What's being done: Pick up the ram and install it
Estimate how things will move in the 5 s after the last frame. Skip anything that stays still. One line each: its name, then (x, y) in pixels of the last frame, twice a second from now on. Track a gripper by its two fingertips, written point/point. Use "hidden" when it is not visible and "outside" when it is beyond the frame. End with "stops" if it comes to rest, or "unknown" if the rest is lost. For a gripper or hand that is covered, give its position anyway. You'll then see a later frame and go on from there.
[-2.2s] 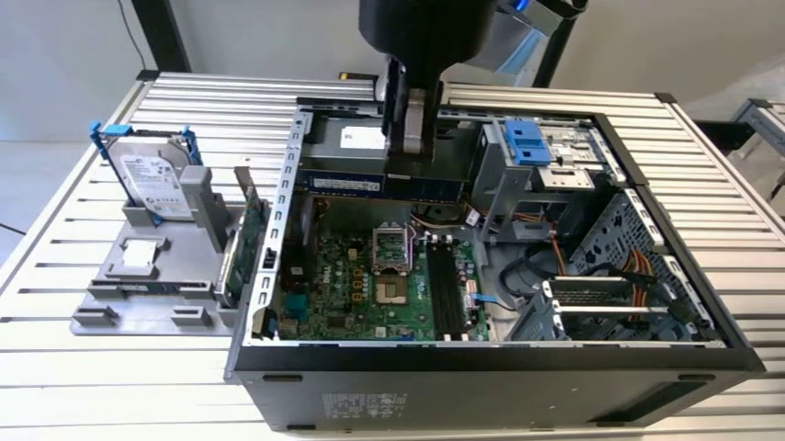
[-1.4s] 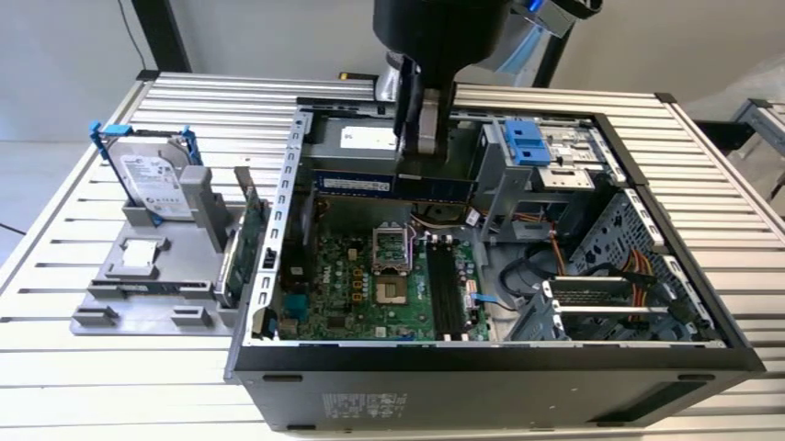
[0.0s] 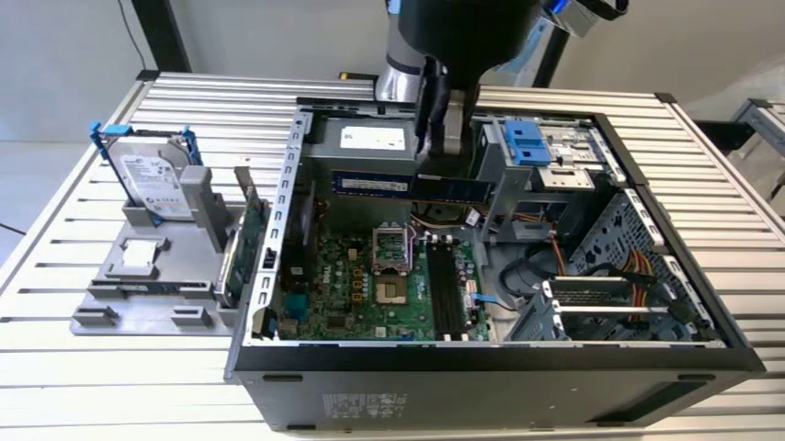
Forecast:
blue RAM stick: (411, 187) (419, 187) (426, 188) (433, 189) (438, 189) (444, 189) (449, 189) (455, 189) (461, 189) (467, 189) (471, 189)
gripper: (424, 187)/(424, 187) (432, 187)/(432, 187) (439, 187)/(439, 187) (446, 187)/(446, 187) (453, 187)/(453, 187) (458, 187)/(458, 187) (463, 187)/(463, 187) (468, 187)/(468, 187) (474, 188)/(474, 188) (479, 188)/(479, 188) (483, 188)/(483, 188)

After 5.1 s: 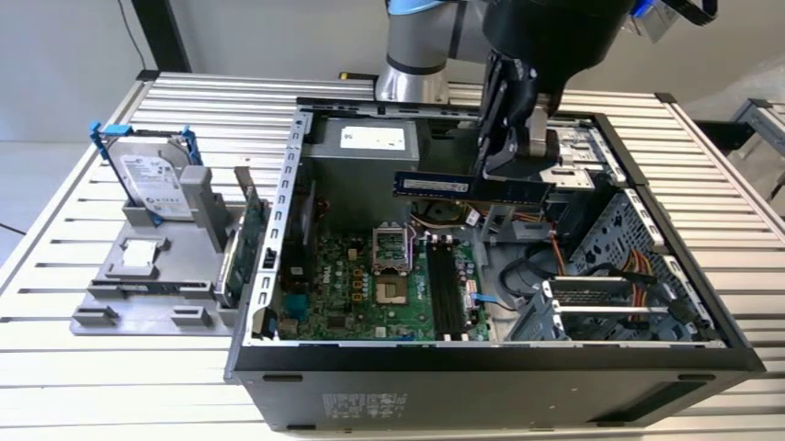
blue RAM stick: (472, 189) (477, 189) (481, 189) (485, 189) (486, 189) (487, 189) (487, 189) (485, 182) (483, 175) (481, 168) (480, 164)
gripper: (483, 188)/(483, 188) (486, 188)/(486, 188) (489, 188)/(489, 188) (495, 188)/(495, 188) (497, 188)/(497, 188) (497, 188)/(497, 188) (497, 188)/(497, 188) (496, 183)/(496, 183) (493, 175)/(493, 175) (491, 169)/(491, 169) (489, 164)/(489, 164)

